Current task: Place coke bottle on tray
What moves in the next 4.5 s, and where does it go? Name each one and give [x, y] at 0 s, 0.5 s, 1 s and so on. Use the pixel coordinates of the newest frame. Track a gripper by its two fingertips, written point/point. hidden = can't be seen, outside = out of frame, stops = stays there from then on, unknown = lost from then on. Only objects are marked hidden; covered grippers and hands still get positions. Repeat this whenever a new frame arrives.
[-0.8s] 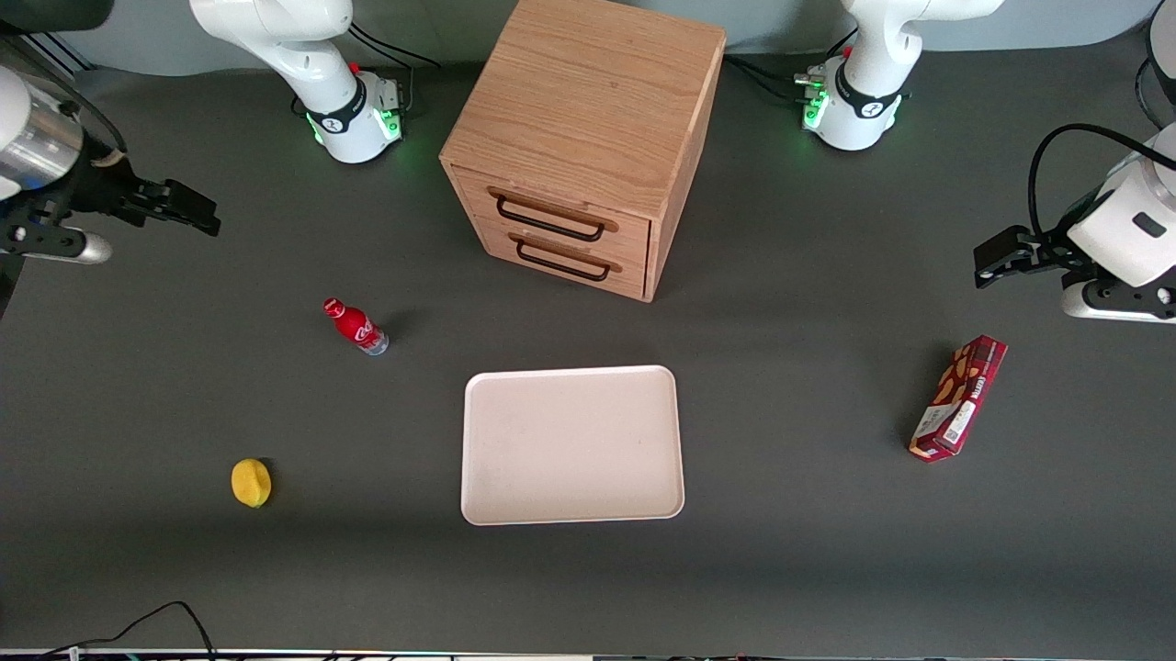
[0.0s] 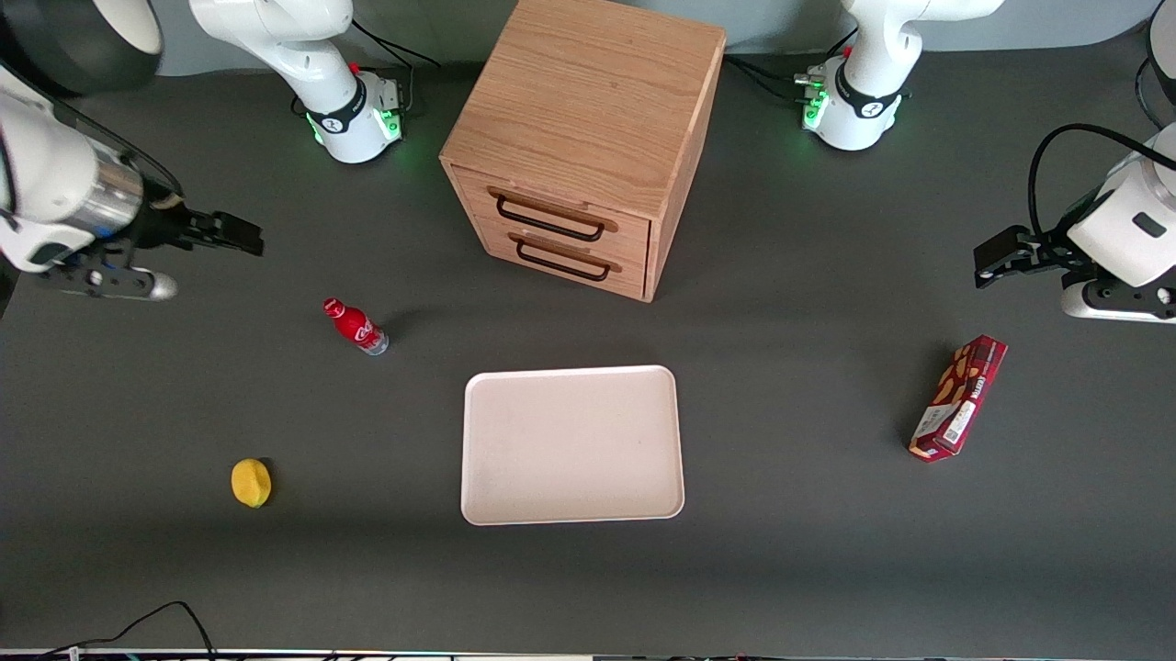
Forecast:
red coke bottle: [356, 327] [356, 327] [355, 326] [351, 321] [314, 314] [374, 377] [439, 446] [471, 471] [480, 477] [480, 477]
gripper: [201, 247]/[264, 251] [289, 306]/[341, 310] [314, 308]/[353, 312] [334, 306]/[351, 307] [266, 279]/[286, 280] [301, 327]/[322, 331] [414, 427]/[430, 437] [456, 454]/[470, 464] [429, 437]/[469, 462] [192, 279]/[267, 294]

